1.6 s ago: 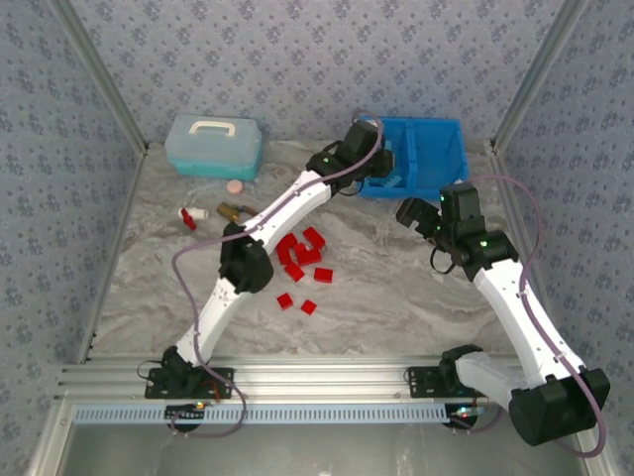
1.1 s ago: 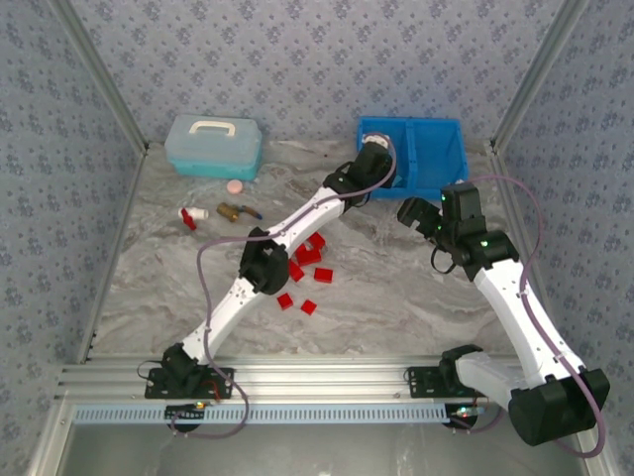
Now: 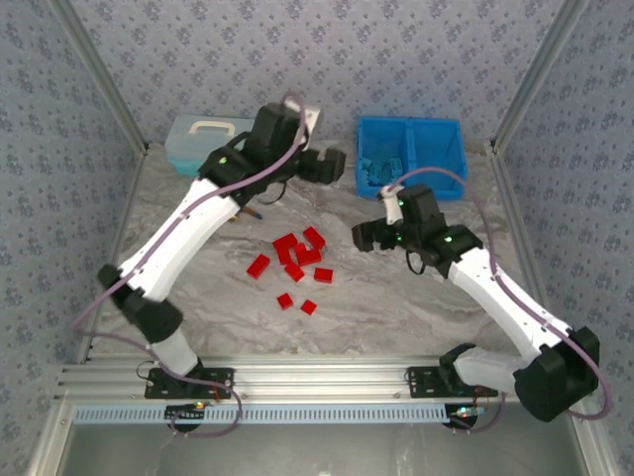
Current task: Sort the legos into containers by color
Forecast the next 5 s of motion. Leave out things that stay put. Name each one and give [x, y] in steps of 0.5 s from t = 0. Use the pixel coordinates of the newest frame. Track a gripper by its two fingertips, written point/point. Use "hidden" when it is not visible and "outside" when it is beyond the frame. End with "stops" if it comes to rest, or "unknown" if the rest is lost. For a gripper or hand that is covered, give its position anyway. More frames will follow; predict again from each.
red lego brick: [323, 275] hidden hidden hidden [359, 189] hidden hidden [424, 178] stops
robot's left gripper: [300, 151]/[338, 160] [237, 243]/[271, 260] [226, 252]/[260, 267] [222, 249]/[256, 262] [223, 246]/[257, 259] [239, 244]/[268, 260] [244, 244]/[270, 265] [244, 243]/[270, 265] [228, 237]/[259, 257] stops
robot's right gripper: [358, 231]/[391, 222] [326, 285]/[336, 253] [320, 283]/[327, 258] [323, 277]/[325, 271] [340, 215]/[346, 210] [425, 161]/[433, 162] [434, 157]/[442, 159] [428, 159]/[444, 163] [375, 187]/[393, 186] [306, 293]/[324, 277] [305, 316]/[321, 297]

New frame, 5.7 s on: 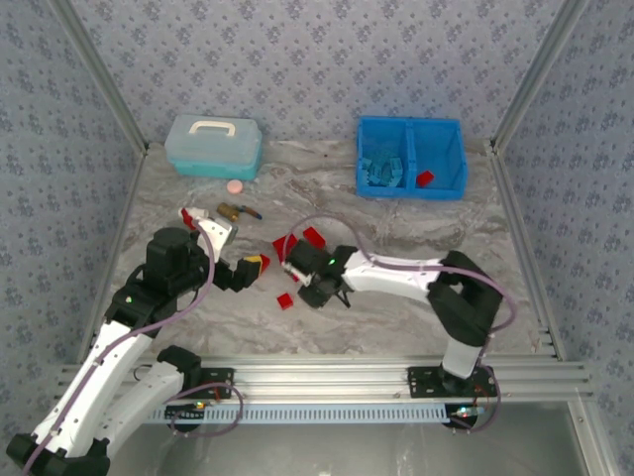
robot's right gripper: [311, 296]/[318, 288] [397, 182]/[409, 182] [430, 164]/[440, 169] [424, 163]/[441, 171] [384, 169]/[404, 172] [310, 228]/[328, 218] [307, 237]/[324, 227] [311, 242]/[323, 235] [316, 232]/[324, 227] [397, 159]/[408, 160] [425, 150]/[436, 153]

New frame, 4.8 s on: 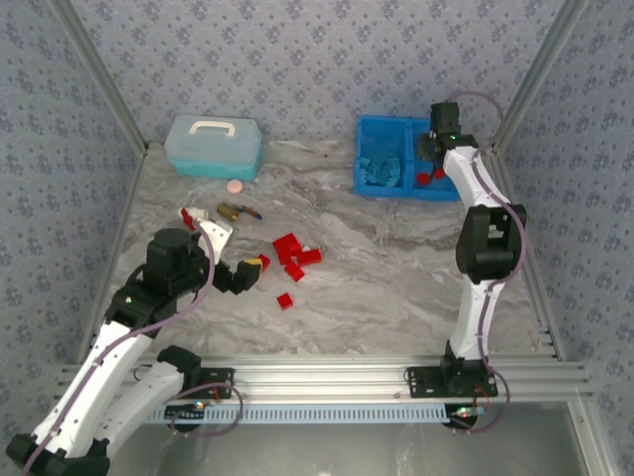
red lego brick: [309, 257] [309, 257] [309, 257] [309, 257] [308, 257] [311, 250] [320, 231] [353, 189] hidden [432, 176] hidden
robot's right gripper: [426, 148]/[438, 151] [425, 153]/[441, 157] [402, 160]/[421, 162] [323, 251]/[329, 230] [315, 267]/[308, 242] [313, 265]/[308, 248] [316, 264]/[313, 254] [353, 199]/[359, 190] [431, 150]/[442, 151] [427, 165]/[444, 168] [396, 172]/[415, 172]

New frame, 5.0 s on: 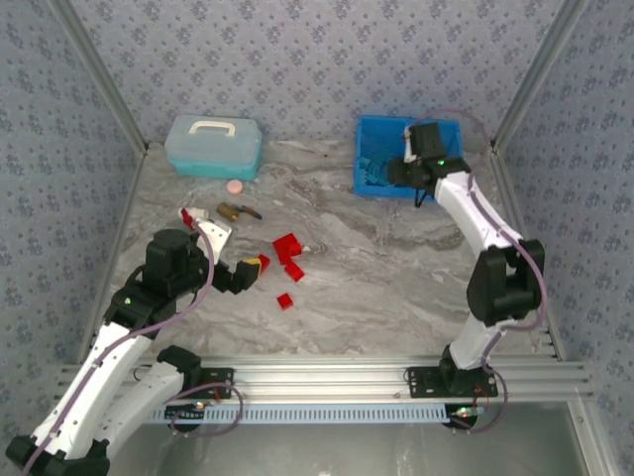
small square red lego brick: [285, 300] [285, 300] [285, 300] hidden hidden hidden hidden hidden [416, 176] stops
robot's left gripper: [225, 241]/[257, 261] [210, 242]/[245, 258] [202, 246]/[239, 260] [203, 246]/[240, 261] [229, 245]/[258, 267] stops
robot's right gripper: [394, 172]/[413, 173] [297, 271]/[316, 266] [273, 304]/[290, 296] [284, 304]/[293, 300] [342, 217]/[352, 217] [421, 161]/[430, 164] [427, 159]/[440, 164] [414, 167]/[429, 171] [325, 224]/[340, 220] [289, 267]/[305, 258] [280, 270]/[295, 261]

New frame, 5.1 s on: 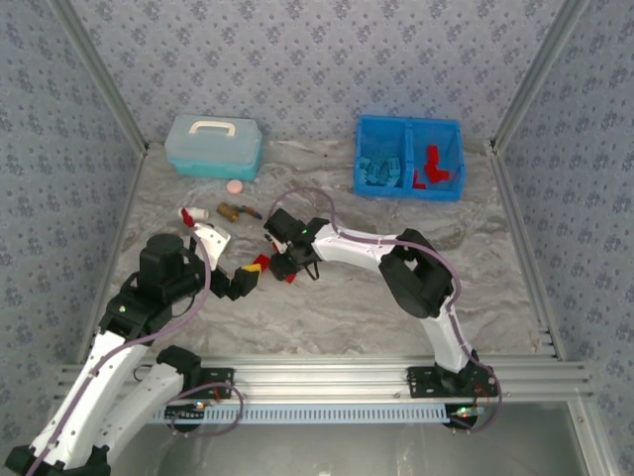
red lego brick: [286, 273] [286, 274] hidden hidden hidden hidden hidden [421, 178] stops
red lego brick: hidden hidden hidden [284, 255] [284, 255] [284, 255] [284, 255] [284, 255] [284, 254] [287, 251] [306, 238]
robot's right gripper: [280, 271]/[294, 262] [273, 277]/[291, 264] [283, 276]/[290, 270] [335, 197]/[345, 195] [414, 160]/[423, 161] [424, 159]/[441, 164] [404, 163]/[423, 167] [311, 222]/[333, 219] [289, 252]/[306, 248] [291, 247]/[301, 245] [304, 236]/[313, 235]

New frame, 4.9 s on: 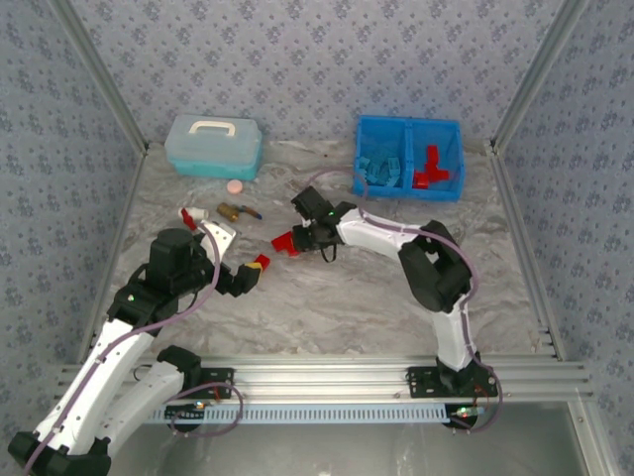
red lego brick: [292, 248] [362, 196] [421, 155] [422, 167] stops
robot's right gripper: [299, 243]/[309, 241] [363, 184]/[373, 186] [429, 154]/[438, 158] [429, 160]/[442, 166] [426, 159]/[440, 166] [337, 189]/[354, 187] [290, 225]/[308, 221] [272, 230]/[304, 240] [273, 235]/[303, 247] [279, 243]/[297, 250] [291, 239]/[300, 242]

